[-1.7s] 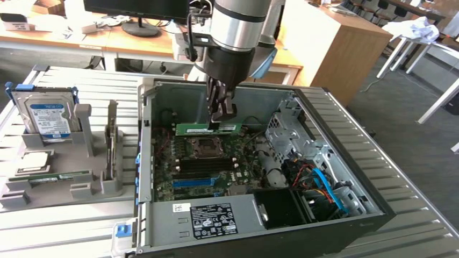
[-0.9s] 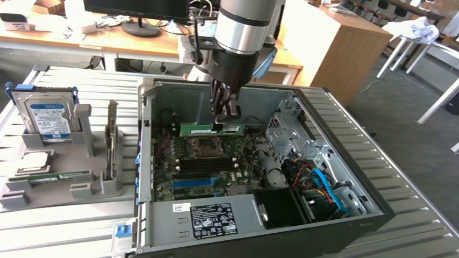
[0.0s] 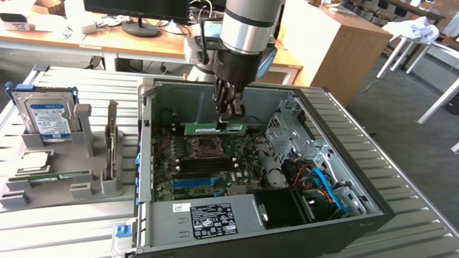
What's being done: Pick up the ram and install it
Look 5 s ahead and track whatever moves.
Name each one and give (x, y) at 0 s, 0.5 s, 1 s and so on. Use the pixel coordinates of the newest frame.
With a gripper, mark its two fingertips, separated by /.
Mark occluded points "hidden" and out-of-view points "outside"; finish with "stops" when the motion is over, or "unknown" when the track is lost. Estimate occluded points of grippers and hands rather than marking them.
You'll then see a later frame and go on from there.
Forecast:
green RAM stick: (216, 129) (217, 128) (219, 127) (222, 128) (222, 130) (222, 133) (221, 135) (221, 138) (220, 140) (220, 142) (219, 144)
black robot gripper: (221, 129)/(221, 126) (222, 128)/(222, 125) (224, 127)/(224, 124) (227, 128)/(227, 125) (227, 130)/(227, 127) (227, 133)/(227, 130) (226, 135)/(226, 132) (225, 138)/(225, 135) (225, 140)/(225, 137) (224, 143)/(224, 140) (223, 145)/(223, 142)

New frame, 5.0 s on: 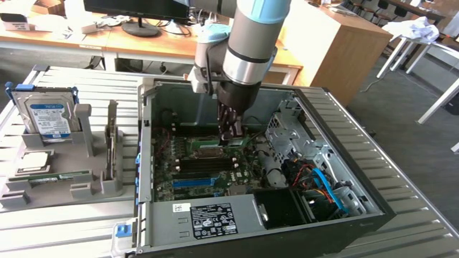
green RAM stick: (219, 144) (218, 146) (217, 148) (217, 149) (216, 151) (216, 153) (215, 154) (214, 155) (213, 157) stops
black robot gripper: (223, 145)/(223, 142) (223, 147)/(223, 144) (222, 148)/(222, 145) (222, 150)/(222, 147) (222, 152)/(222, 149) (221, 153)/(221, 150) (221, 155)/(221, 152) (220, 157)/(220, 154) (219, 158)/(219, 155) stops

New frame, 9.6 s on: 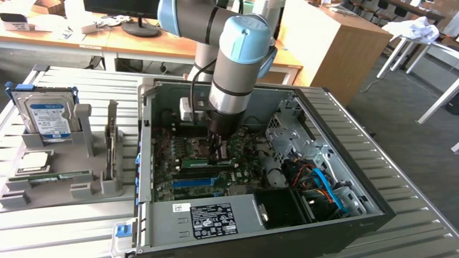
black robot gripper: (212, 164)/(212, 161) (212, 164)/(212, 161) (212, 165)/(212, 162) (212, 165)/(212, 162) (212, 165)/(212, 161) (212, 165)/(212, 160) (212, 165)/(212, 159) (213, 163)/(213, 157) (215, 161)/(215, 156) (220, 160)/(219, 155) (224, 160)/(223, 154)

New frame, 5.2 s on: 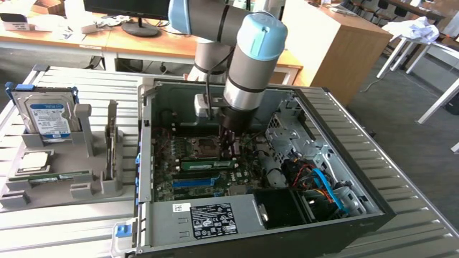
black robot gripper: (225, 160)/(224, 154) (226, 160)/(225, 154) (227, 160)/(226, 154) (231, 159)/(230, 153) (235, 158)/(234, 152) (240, 157)/(239, 151) (244, 155)/(243, 150) (247, 154)/(247, 148) (251, 152)/(250, 146) (253, 150)/(253, 144) (256, 147)/(255, 141)

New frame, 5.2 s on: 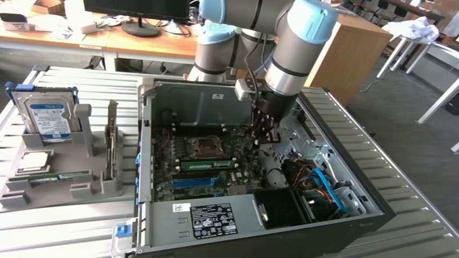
black robot gripper: (257, 146)/(256, 140) (257, 145)/(257, 139) (258, 144)/(257, 138) (258, 143)/(257, 138) (258, 143)/(257, 138) (256, 143)/(256, 138) (250, 143)/(249, 138) (244, 144)/(243, 138) (241, 146)/(240, 140) (239, 148)/(239, 142) (239, 150)/(238, 144)

